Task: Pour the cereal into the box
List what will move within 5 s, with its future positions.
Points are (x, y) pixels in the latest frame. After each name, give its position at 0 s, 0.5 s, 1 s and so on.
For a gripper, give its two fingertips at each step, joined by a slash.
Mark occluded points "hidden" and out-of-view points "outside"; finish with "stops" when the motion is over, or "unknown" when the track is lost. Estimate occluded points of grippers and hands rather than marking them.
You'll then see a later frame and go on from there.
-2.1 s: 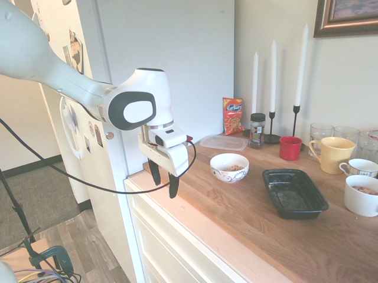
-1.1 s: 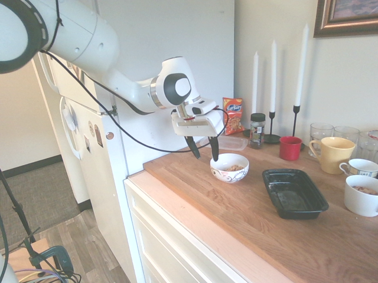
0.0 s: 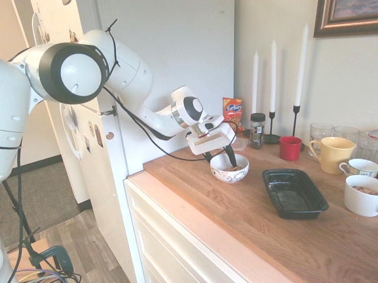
white patterned bowl: (230, 168) (232, 169) (240, 171) (239, 166) (237, 160) (243, 147) (257, 146) (268, 150) (275, 159) (279, 159) (285, 157)
ring-shaped cereal: (231, 171) (233, 172) (240, 174) (240, 170) (237, 165) (242, 152) (256, 153) (268, 158) (274, 166) (281, 171) (290, 177)
robot gripper with black fingers: (218, 169)/(235, 167) (222, 172)/(232, 171) (228, 174)/(234, 174) (227, 168)/(232, 168) (224, 160)/(229, 160) (228, 145)/(234, 147) (241, 142)/(247, 144) (252, 142)/(259, 145) (261, 146)/(268, 149) (267, 145)/(274, 148) (274, 142)/(281, 147)

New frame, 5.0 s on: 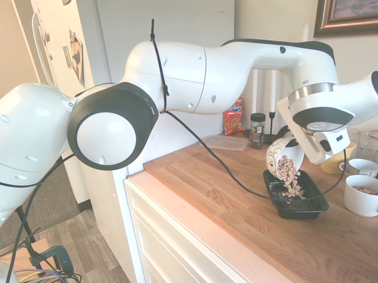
white patterned bowl: (285, 157) (284, 156) (285, 154) (288, 154) (284, 150) (275, 145) (272, 148) (252, 156) (239, 161) (228, 164) (226, 164)
ring-shaped cereal: (290, 177) (293, 192) (292, 195) stops
robot gripper with black fingers: (274, 142)/(281, 147) (274, 140)/(281, 145) (274, 137)/(281, 143) (279, 136)/(285, 142) (273, 135)/(279, 140) (262, 135)/(268, 138) (256, 145)/(262, 147) (237, 154)/(243, 156) (225, 163)/(230, 164) (214, 166)/(220, 167) (209, 159)/(217, 159)

